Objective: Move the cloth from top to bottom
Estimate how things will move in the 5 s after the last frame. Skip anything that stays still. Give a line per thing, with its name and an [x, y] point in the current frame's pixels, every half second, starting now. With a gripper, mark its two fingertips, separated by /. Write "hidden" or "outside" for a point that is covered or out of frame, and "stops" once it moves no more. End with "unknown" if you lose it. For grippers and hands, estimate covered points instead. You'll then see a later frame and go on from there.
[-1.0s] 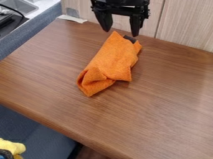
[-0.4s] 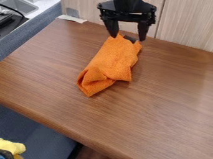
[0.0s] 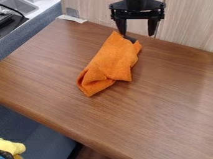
orange cloth: [110, 63] [110, 63] [110, 63] [110, 63] [110, 64] [110, 64] [115, 62] [122, 64] [120, 70] [105, 79] [89, 90]
black robot gripper: [123, 35]/[150, 36] [133, 33]/[157, 33] [132, 43]/[155, 42] [130, 46]/[149, 46] [128, 49]/[144, 50] [132, 50]/[139, 49] [135, 45]/[141, 44] [142, 40]/[148, 40] [140, 41]/[146, 40] [122, 49]/[130, 48] [107, 64]/[114, 63]

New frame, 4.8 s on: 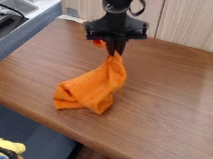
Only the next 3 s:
orange cloth: [93, 86] [83, 95] [77, 100] [76, 103] [77, 102] [78, 100] [79, 99]
black robot gripper: [112, 56]/[119, 55] [98, 75]/[106, 73] [92, 91]/[100, 90] [92, 101]/[100, 100] [94, 90]/[109, 89] [95, 74]/[120, 74] [96, 64]/[127, 65]

